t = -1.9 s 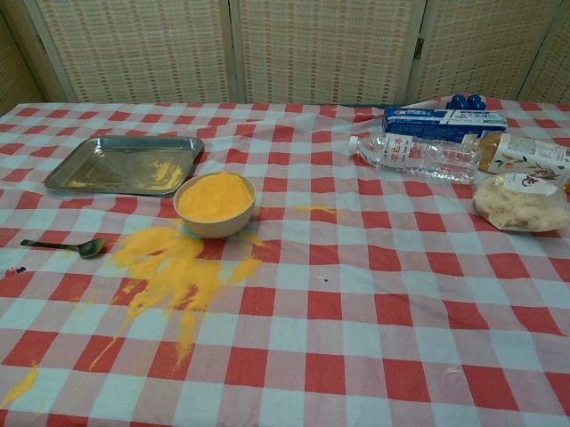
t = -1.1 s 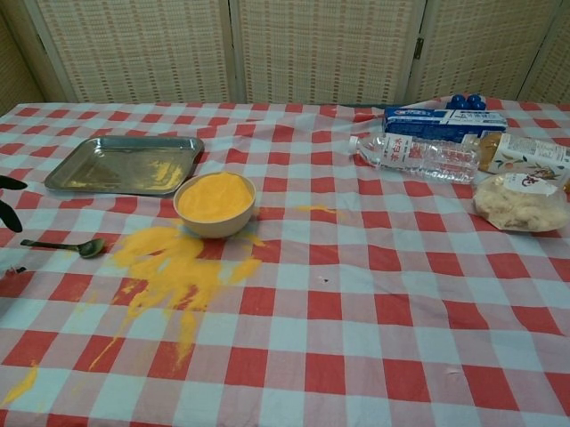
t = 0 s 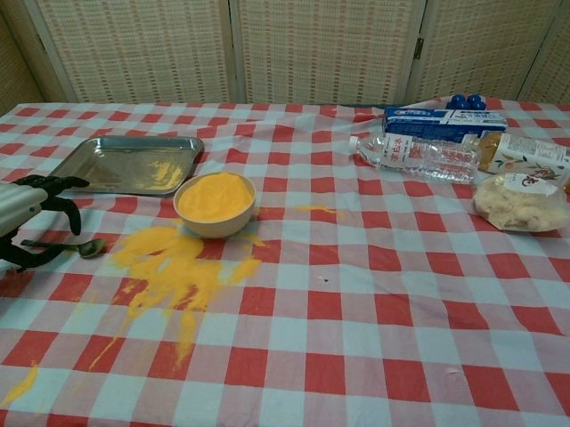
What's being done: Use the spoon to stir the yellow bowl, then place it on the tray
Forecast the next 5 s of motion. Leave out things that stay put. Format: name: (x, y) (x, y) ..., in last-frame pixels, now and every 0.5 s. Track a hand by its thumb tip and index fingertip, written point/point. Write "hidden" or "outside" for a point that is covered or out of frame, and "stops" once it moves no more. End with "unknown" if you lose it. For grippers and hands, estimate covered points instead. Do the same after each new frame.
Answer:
dark metal spoon: (68, 246) (68, 246) (67, 246) (63, 239) (70, 222) (108, 199) (200, 192) (199, 199) stops
left robot hand: (61, 246)/(77, 234) (75, 251)/(84, 243) (74, 250)/(78, 244) (70, 242)/(75, 237) (76, 226)/(81, 222) (114, 205)/(119, 200) (201, 196)/(207, 191) (199, 197)/(214, 183) (161, 159)/(180, 167) (150, 162)/(173, 167) (148, 171)/(165, 183)

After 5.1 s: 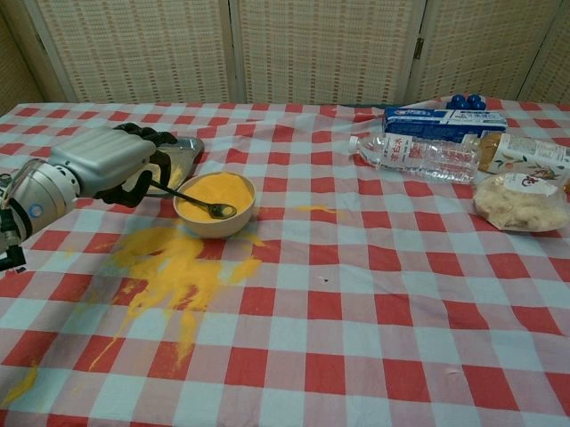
dark metal spoon: (198, 203) (196, 210) (200, 215) (215, 218) (222, 216) stops
left robot hand: (148, 173)/(163, 187) (143, 187)/(160, 205) (152, 210)/(167, 229) (174, 225)/(189, 242) (180, 225)/(200, 226) (165, 236)/(184, 213) (185, 253)/(198, 231) (196, 249)/(209, 228) (203, 241)/(210, 231) (209, 237)/(213, 230) (212, 234)/(214, 229)

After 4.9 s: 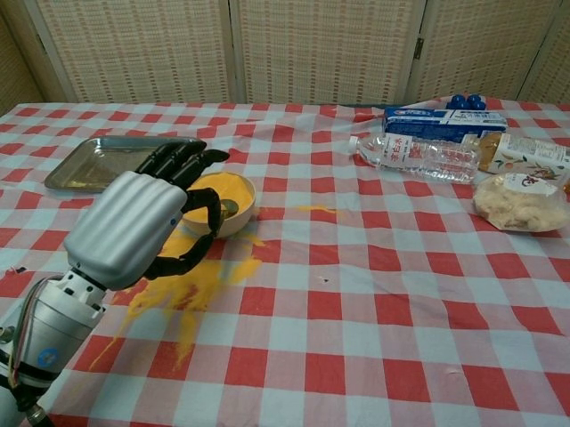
dark metal spoon: (223, 217) (216, 216) (216, 209) (213, 181) (206, 187) (199, 193) (196, 178) (198, 178) (196, 190) (191, 181) (193, 173)
left robot hand: (212, 235)/(215, 230) (211, 232)/(212, 227) (210, 214)/(211, 209) (192, 174)/(193, 170) (178, 169)/(179, 163) (168, 167)/(169, 161) (165, 154)/(165, 149) (168, 155)/(169, 150) (165, 165)/(166, 159) (156, 154)/(156, 149) (163, 150)/(164, 145)

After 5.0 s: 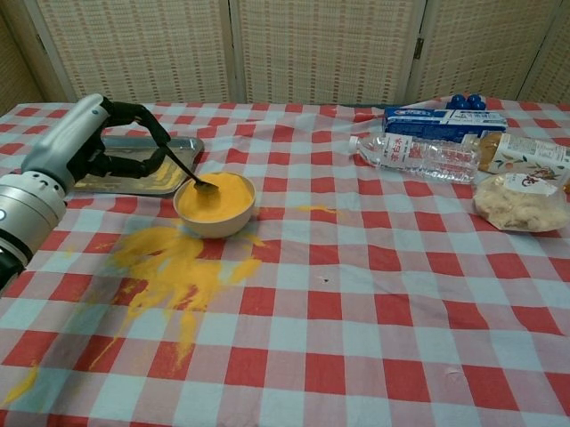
dark metal spoon: (193, 173) (191, 163) (198, 172) (194, 167) (191, 166) (190, 172) (191, 185) (198, 178) (197, 187) (185, 183) (182, 178)
left robot hand: (163, 150)/(164, 145) (161, 141)/(162, 135) (168, 156)/(168, 150) (162, 146)/(163, 140) (159, 143)/(159, 138) (159, 153)/(159, 148) (156, 159)/(157, 154) (159, 151)/(160, 146) (155, 159)/(158, 155) (145, 151)/(148, 147) (147, 146)/(149, 141)

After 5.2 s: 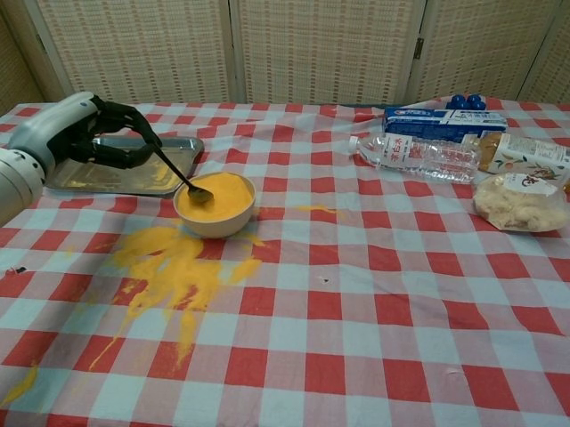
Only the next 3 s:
dark metal spoon: (185, 179) (187, 170) (192, 177) (181, 155) (157, 123) (139, 121) (135, 136)
left robot hand: (151, 148)/(153, 142) (150, 138)/(152, 133) (153, 139)/(155, 134) (141, 118)/(142, 114) (120, 90)/(121, 86) (108, 95)/(110, 92) (106, 120)/(109, 116)

